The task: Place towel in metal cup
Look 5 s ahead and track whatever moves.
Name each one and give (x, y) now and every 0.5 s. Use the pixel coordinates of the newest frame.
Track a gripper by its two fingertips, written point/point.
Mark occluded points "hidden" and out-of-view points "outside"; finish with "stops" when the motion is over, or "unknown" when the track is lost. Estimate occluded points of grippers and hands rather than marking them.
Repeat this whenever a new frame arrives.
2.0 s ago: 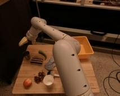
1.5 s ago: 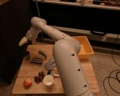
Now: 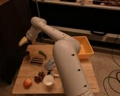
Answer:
robot's right gripper: (20, 45)/(31, 44) (20, 45)/(32, 44) (27, 46)/(40, 45) (37, 46)/(49, 46) (38, 47)/(51, 46) (37, 49)/(50, 48) (39, 55)/(51, 54) (40, 59)/(52, 58) (41, 60)/(53, 59) (41, 60)/(53, 59) (43, 61)/(53, 60)

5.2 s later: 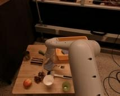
blue-gray towel: (49, 65) (47, 66) (46, 62) (42, 52) (35, 46) (30, 46) (27, 49) (25, 51) (26, 52) (27, 53) (27, 53)
robot's right gripper: (44, 61)/(52, 61) (47, 62)/(49, 62) (47, 57)/(48, 57) (44, 47)/(45, 48) (34, 39)/(35, 39) (30, 41)/(31, 41) (25, 43)/(26, 43) (24, 45)/(24, 45) (25, 47)/(26, 47) (25, 48)/(26, 48) (26, 48)/(27, 47)

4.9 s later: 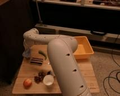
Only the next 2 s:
robot's right gripper: (26, 48)/(27, 48) (24, 48)/(27, 47) (20, 49)/(30, 46) (19, 49)/(31, 47) (19, 49)/(30, 47)

